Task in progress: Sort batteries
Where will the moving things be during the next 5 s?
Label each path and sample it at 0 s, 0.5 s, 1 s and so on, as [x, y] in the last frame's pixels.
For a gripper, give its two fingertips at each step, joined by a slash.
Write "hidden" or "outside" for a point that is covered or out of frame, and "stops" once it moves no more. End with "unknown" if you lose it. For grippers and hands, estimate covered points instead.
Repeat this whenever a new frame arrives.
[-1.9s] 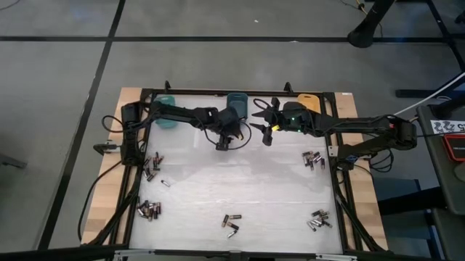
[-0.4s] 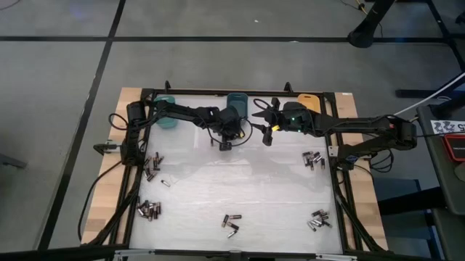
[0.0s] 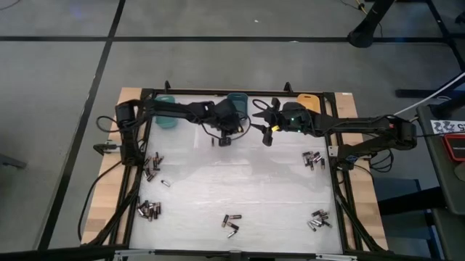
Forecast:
robot's left gripper: [236, 130]/[236, 131] [231, 104]/[232, 106] [231, 105]/[232, 107] [232, 107]/[232, 110] [216, 111]/[217, 114] [206, 129]/[206, 130] [206, 134]/[206, 136] [213, 170]/[209, 178] [214, 193]/[210, 201] [212, 196]/[208, 203] [211, 197]/[208, 205]
robot's right gripper: [251, 124]/[253, 116] [255, 121]/[258, 113] [255, 120]/[258, 111] [255, 120]/[258, 112] [259, 123]/[262, 115] [260, 142]/[263, 134] [257, 146]/[260, 138] [247, 170]/[248, 162] [244, 210]/[243, 201] [236, 220]/[237, 210] [237, 220]/[238, 211]

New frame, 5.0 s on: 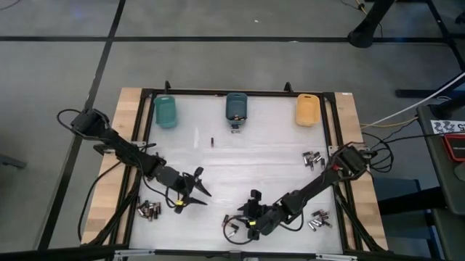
black and copper battery: [235, 217] [238, 210] [241, 202] [238, 165] [234, 120] [236, 109] [235, 115] stops
robot's left gripper: [211, 197]/[208, 205] [215, 190]/[212, 198] [211, 170]/[209, 178] [210, 162]/[209, 170] [211, 158]/[211, 166] [211, 158]/[211, 165] [209, 158]/[208, 165] [209, 162]/[209, 170] [211, 167]/[209, 174] stops
robot's right gripper: [237, 220]/[238, 211] [239, 220]/[240, 211] [240, 210]/[241, 209] [249, 167]/[250, 166] [241, 120]/[242, 119] [240, 113]/[242, 110] [235, 115]/[237, 112] [229, 165]/[230, 160] [232, 207]/[233, 202] [228, 226]/[230, 220] [227, 229]/[231, 216]

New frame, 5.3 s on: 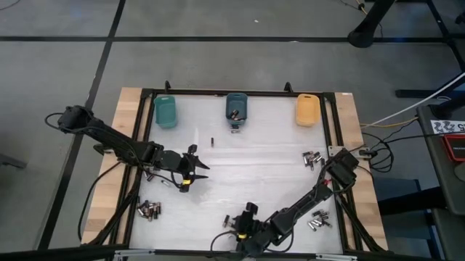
black and copper battery: [232, 225] [233, 225] [242, 217] hidden hidden hidden hidden hidden [235, 115] stops
robot's left gripper: [210, 170]/[209, 177] [210, 170]/[209, 177] [210, 170]/[209, 177] [210, 170]/[209, 177] [209, 170]/[208, 177] [209, 170]/[207, 177] [209, 170]/[207, 177] [209, 171]/[207, 178] [213, 201]/[209, 208] [213, 206]/[210, 214] [211, 202]/[208, 209]
robot's right gripper: [230, 229]/[233, 219] [233, 227]/[235, 218] [244, 202]/[245, 200] [251, 171]/[252, 169] [237, 124]/[238, 122] [237, 115]/[238, 113] [237, 114]/[240, 111] [228, 122]/[231, 118] [236, 175]/[237, 168] [238, 214]/[236, 207] [229, 224]/[226, 218]

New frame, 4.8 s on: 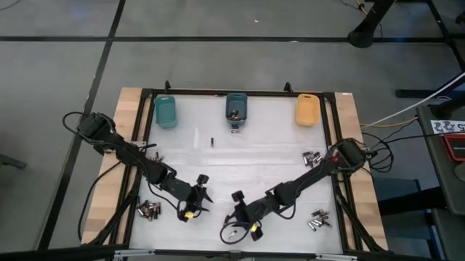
black and copper battery: [226, 221] [226, 221] [226, 219] [225, 217] hidden hidden hidden hidden [239, 113] stops
robot's left gripper: [213, 203]/[209, 210] [211, 202]/[208, 209] [211, 202]/[208, 209] [210, 201]/[207, 208] [208, 199]/[205, 207] [210, 195]/[208, 202] [215, 185]/[214, 192] [217, 168]/[218, 175] [209, 135]/[212, 141] [203, 129]/[206, 135] [215, 134]/[217, 140]
robot's right gripper: [231, 225]/[229, 218] [227, 228]/[223, 222] [227, 224]/[224, 218] [224, 216]/[223, 214] [230, 197]/[229, 194] [231, 130]/[232, 128] [240, 111]/[241, 109] [239, 113]/[243, 108] [239, 113]/[241, 107] [242, 111]/[243, 105] [252, 131]/[252, 125]

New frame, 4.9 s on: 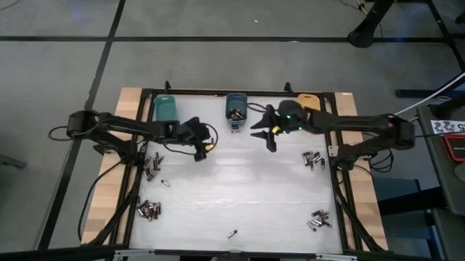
robot's left gripper: [212, 136]/[213, 142] [213, 133]/[217, 137] [210, 135]/[214, 138] [210, 140]/[214, 143] [209, 147]/[213, 151] [206, 150]/[209, 153] [208, 150]/[208, 151] [201, 124]/[202, 125] [169, 107]/[170, 107] [166, 115]/[168, 115] [166, 114]/[170, 116]
robot's right gripper: [251, 134]/[251, 128] [259, 140]/[260, 133] [259, 136]/[260, 129] [260, 136]/[261, 129] [259, 136]/[261, 129] [259, 136]/[261, 130] [261, 130]/[263, 124] [274, 120]/[277, 115] stops

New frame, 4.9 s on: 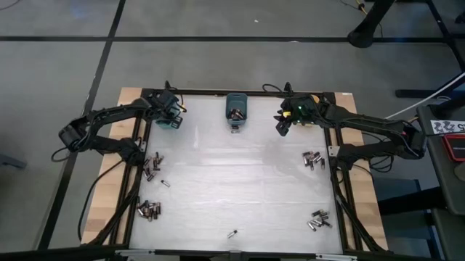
robot's left gripper: [165, 115]/[169, 117] [179, 96]/[184, 98] [212, 96]/[216, 98] [216, 89]/[219, 90] [215, 87]/[220, 89] [212, 90]/[220, 92] [214, 94]/[221, 95] [216, 91]/[223, 93] [216, 91]/[223, 92] [215, 93]/[222, 95] [214, 99]/[221, 101]

